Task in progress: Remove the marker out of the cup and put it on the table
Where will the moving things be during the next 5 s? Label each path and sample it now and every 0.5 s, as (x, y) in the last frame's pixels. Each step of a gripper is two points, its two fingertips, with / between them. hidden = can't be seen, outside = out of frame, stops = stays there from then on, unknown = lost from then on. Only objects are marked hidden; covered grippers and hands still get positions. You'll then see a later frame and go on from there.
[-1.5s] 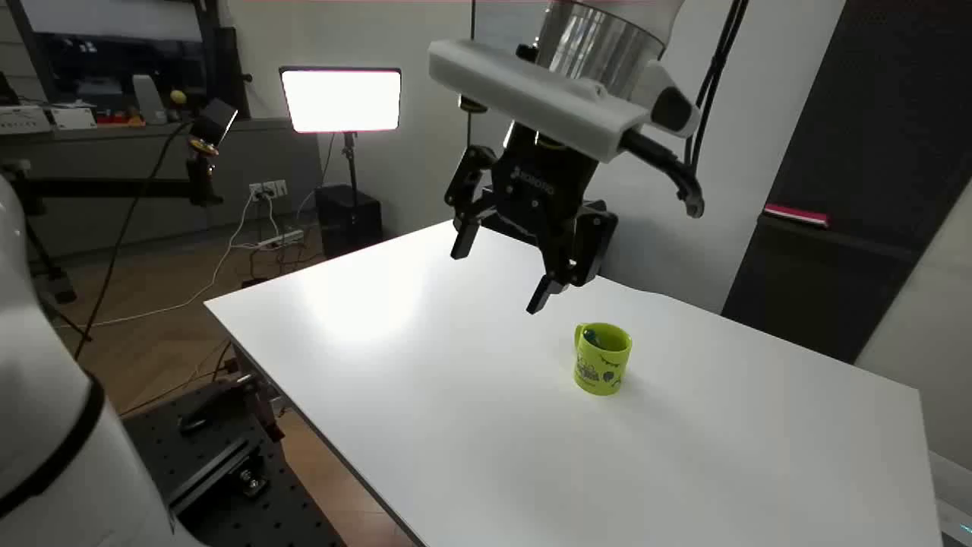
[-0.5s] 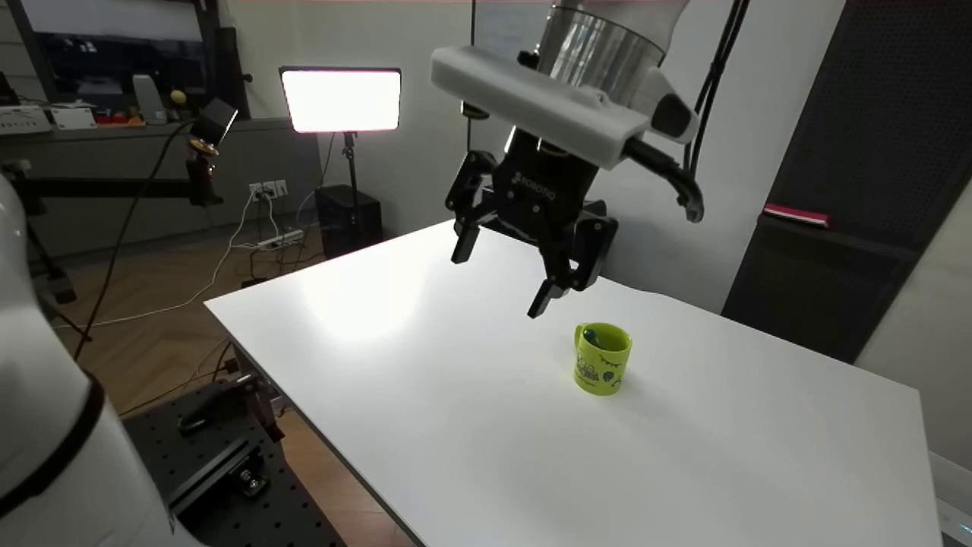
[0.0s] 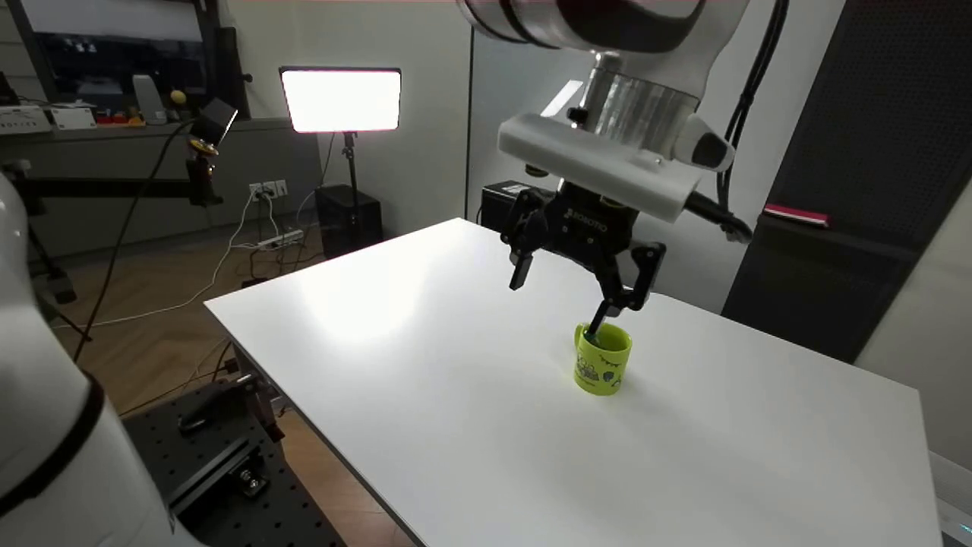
gripper: (592, 329)/(521, 289) (632, 317)/(564, 285) (668, 317)/(603, 291) (673, 328)/(613, 305) (658, 339)/(601, 318) (652, 345)/(597, 325) (643, 341)/(588, 322) (639, 344)/(586, 326) stops

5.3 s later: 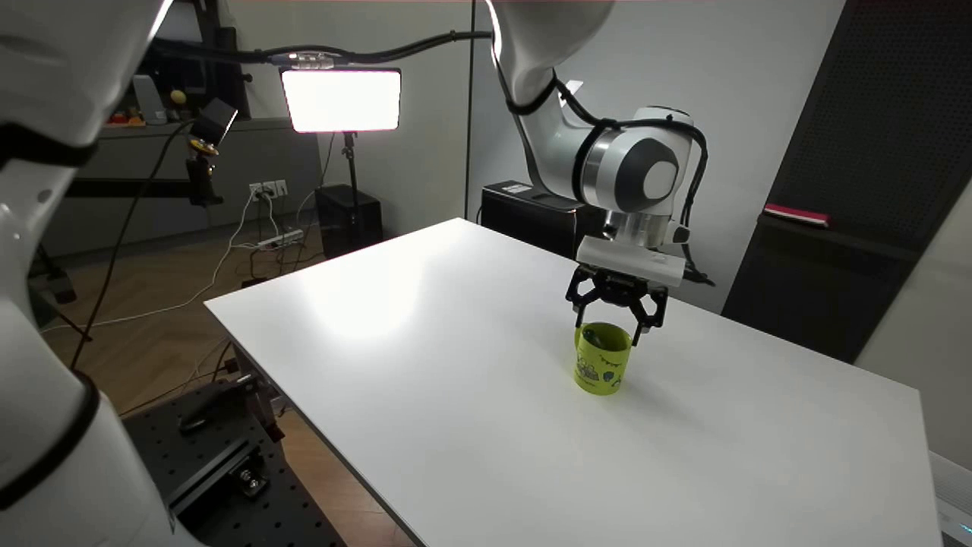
green-capped marker: (598, 356) (599, 356) (599, 356) (601, 356) (608, 357) (616, 337) (621, 295) (600, 264) (569, 280) (555, 300) (545, 320)
gripper: (633, 343)/(582, 327) (633, 344)/(582, 328) (634, 346)/(583, 330) (626, 349)/(596, 339) (621, 349)/(608, 345) (624, 335)/(611, 331) (637, 285)/(623, 281) (609, 258)/(596, 255) (573, 276)/(561, 274) (560, 300)/(548, 298) (550, 324)/(538, 322)

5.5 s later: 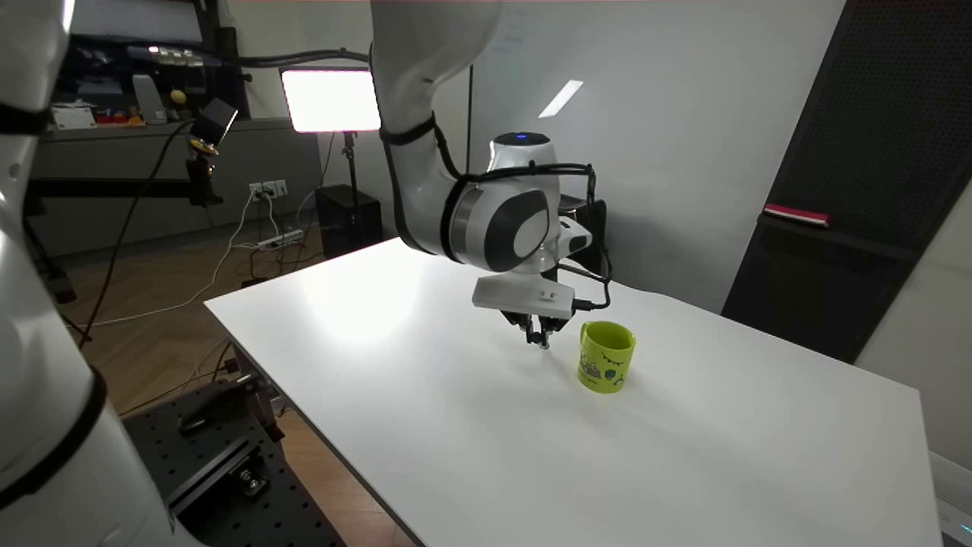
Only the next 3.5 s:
green-capped marker: (541, 334) (530, 343) (519, 353) (513, 363) (527, 375) (537, 373) (522, 371) (515, 369)
gripper: (545, 340)/(533, 338) (539, 343)/(527, 341) (531, 355)/(520, 353) (516, 373)/(505, 370) (527, 384)/(493, 374) (551, 360)/(503, 344) (557, 322)/(513, 302) (558, 313)/(515, 292)

